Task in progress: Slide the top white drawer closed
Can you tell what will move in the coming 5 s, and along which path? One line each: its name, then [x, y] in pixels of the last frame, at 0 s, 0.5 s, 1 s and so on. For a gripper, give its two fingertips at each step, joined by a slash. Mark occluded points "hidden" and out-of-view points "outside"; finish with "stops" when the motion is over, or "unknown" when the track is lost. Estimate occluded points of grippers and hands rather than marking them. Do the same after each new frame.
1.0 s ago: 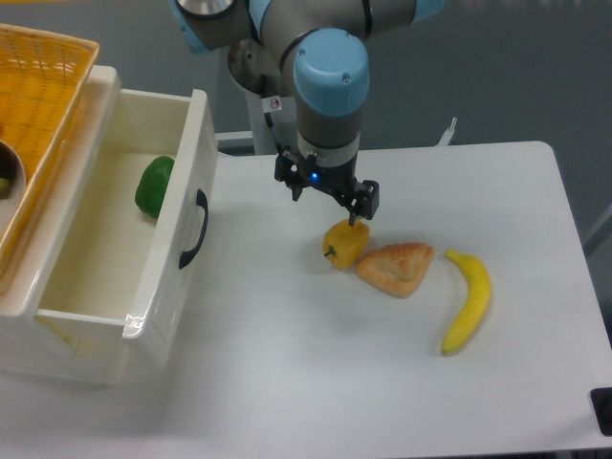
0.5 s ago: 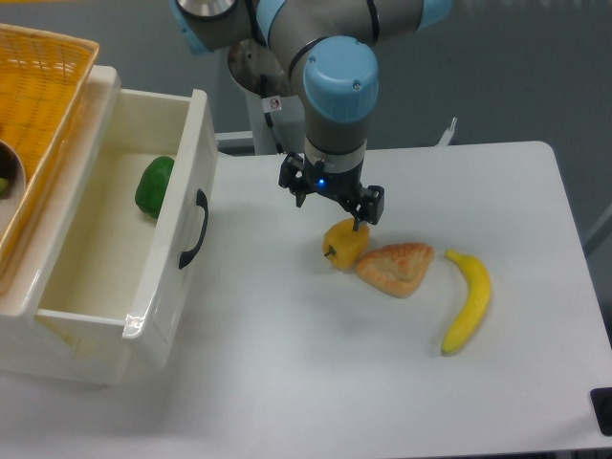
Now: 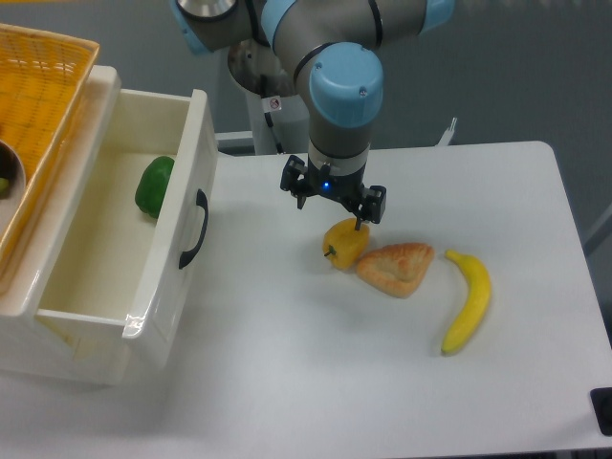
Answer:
white drawer with black handle: [129, 222] [129, 222] [129, 222] [129, 222] [129, 222] [129, 222] [129, 222] [128, 222] [123, 222] [113, 221] [104, 219]
green bell pepper: [156, 186] [156, 186] [156, 186] [156, 186] [156, 186] [156, 186] [156, 186] [155, 186] [152, 186] [144, 184] [135, 183]
gripper: [357, 224]/[304, 205] [356, 223]/[303, 206] [355, 233]/[300, 227] [336, 257]/[282, 252] [304, 268]/[252, 259] [292, 271]/[240, 260] [287, 272]/[235, 261] [280, 272]/[227, 259] [273, 271]/[221, 258] [262, 270]/[209, 256] [254, 269]/[202, 254]

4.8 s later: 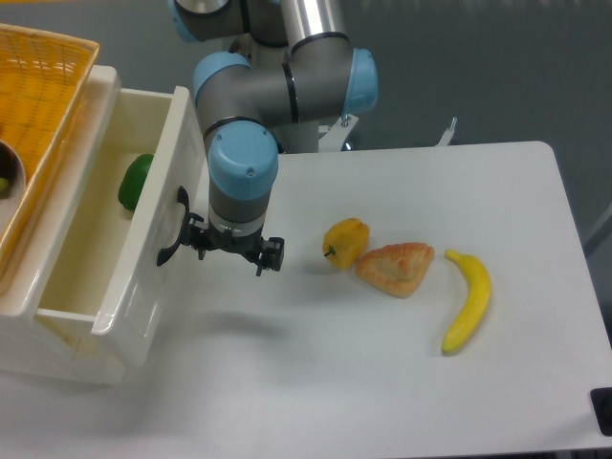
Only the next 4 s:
white drawer with black handle: [108, 220] [99, 219] [87, 217] [75, 215] [67, 213] [60, 212] stops
green bell pepper: [139, 184] [129, 182] [118, 179] [105, 177] [97, 175] hidden hidden hidden hidden
gripper: [257, 270]/[205, 255] [249, 270]/[196, 254] [235, 269]/[183, 252] [221, 268]/[170, 249] [214, 267]/[163, 248] [204, 267]/[154, 246] [207, 268]/[157, 247] [247, 273]/[195, 254] [330, 270]/[278, 252]

